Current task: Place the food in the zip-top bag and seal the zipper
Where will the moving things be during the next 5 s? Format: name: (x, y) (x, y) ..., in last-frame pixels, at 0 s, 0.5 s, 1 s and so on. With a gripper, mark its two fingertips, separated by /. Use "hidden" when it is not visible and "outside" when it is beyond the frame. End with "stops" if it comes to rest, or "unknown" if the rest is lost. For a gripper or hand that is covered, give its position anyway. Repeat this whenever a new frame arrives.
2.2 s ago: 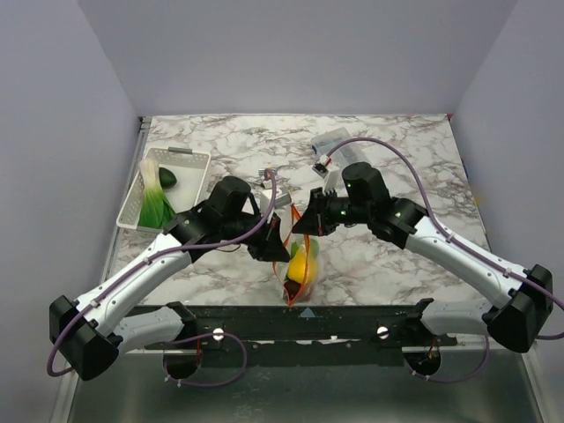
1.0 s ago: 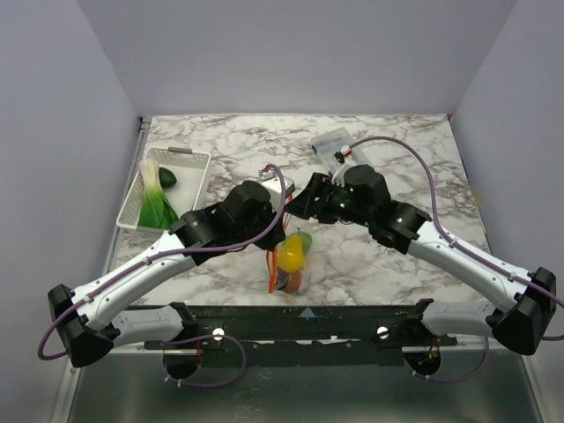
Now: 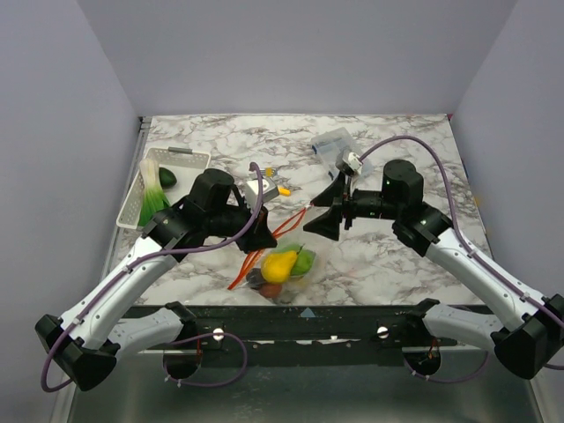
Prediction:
robot's left gripper: (277, 243)/(277, 243) (278, 250)/(278, 250) (280, 254)/(280, 254) (281, 219)/(293, 237) (300, 223)/(309, 239) (302, 234)/(302, 234) (300, 237)/(300, 237) stops
robot's right gripper: (304, 227)/(310, 203) (308, 237)/(308, 212) (308, 231)/(305, 222) (306, 224)/(306, 223) (307, 224)/(307, 223) (309, 216)/(309, 203) (310, 214)/(312, 201) (304, 220)/(305, 216) (305, 223)/(305, 219) (298, 228)/(298, 228) (293, 223)/(295, 221)

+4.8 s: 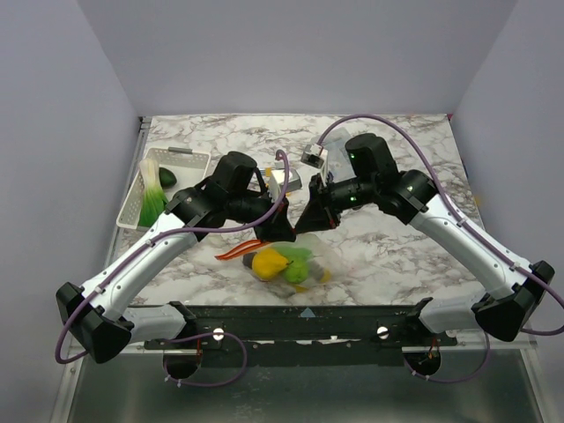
robot's right gripper: (294, 229)/(295, 227) (294, 221)/(296, 218) (297, 226)/(300, 219) (298, 228)/(301, 223) (300, 227)/(301, 226) (296, 229)/(297, 228) (289, 234)/(290, 233) (306, 227)/(309, 221) (309, 237)/(309, 231) (303, 230)/(303, 227) (302, 225)/(302, 225)

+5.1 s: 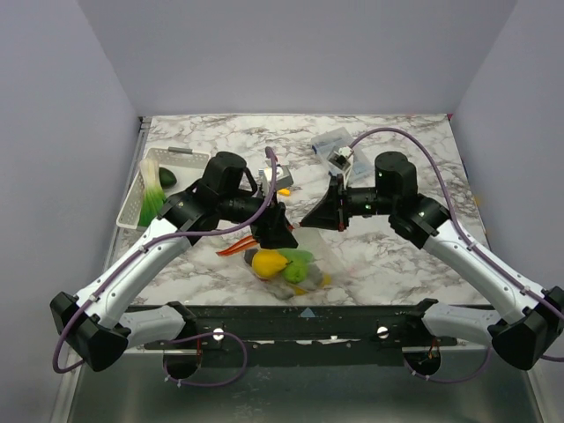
clear zip-top bag of food with orange zipper: (287, 261) (285, 259) (285, 260) (285, 261) (280, 256) (275, 251) (274, 252) (272, 253) (271, 255) (273, 254) (279, 248)
robot's left gripper: (293, 230)/(298, 243) (292, 213)/(296, 220) (295, 219)/(296, 222) (296, 224)/(296, 225) (291, 222)/(291, 222) (275, 235)/(275, 236) (273, 238)/(274, 238) (275, 237)/(276, 238) (276, 237)/(277, 238) (275, 233)/(276, 234) (264, 237)/(265, 238)
robot's right gripper: (301, 222)/(301, 222) (297, 218)/(297, 218) (297, 219)/(297, 218) (297, 218)/(297, 218) (307, 201)/(307, 201) (320, 191)/(320, 191) (298, 207)/(308, 193) (289, 232)/(287, 219) (288, 231)/(287, 227) (289, 217)/(289, 217) (299, 207)/(300, 207)

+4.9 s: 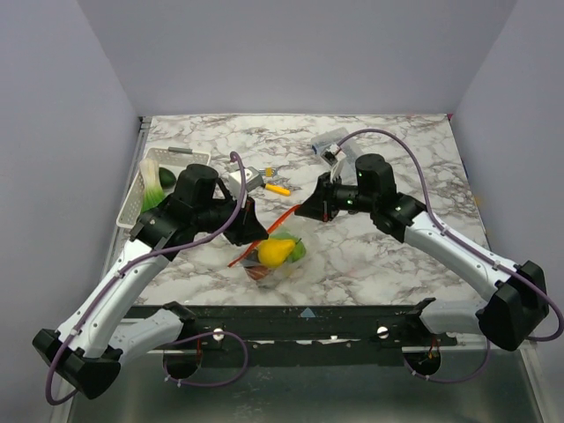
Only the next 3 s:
clear zip-top bag of food with orange zipper: (277, 249) (284, 243) (289, 235) (294, 226) (317, 221) (328, 226) (328, 226)
robot's left gripper: (268, 234)/(268, 235) (256, 241)/(256, 242) (246, 243)/(247, 244) (214, 219)/(240, 228) (209, 221)/(236, 230) (185, 214)/(217, 227) (120, 221)/(156, 232)
robot's right gripper: (297, 209)/(297, 209) (305, 204)/(306, 204) (310, 202)/(310, 202) (331, 202)/(332, 202) (369, 225)/(371, 225) (376, 212)/(395, 220) (429, 190)/(457, 197)

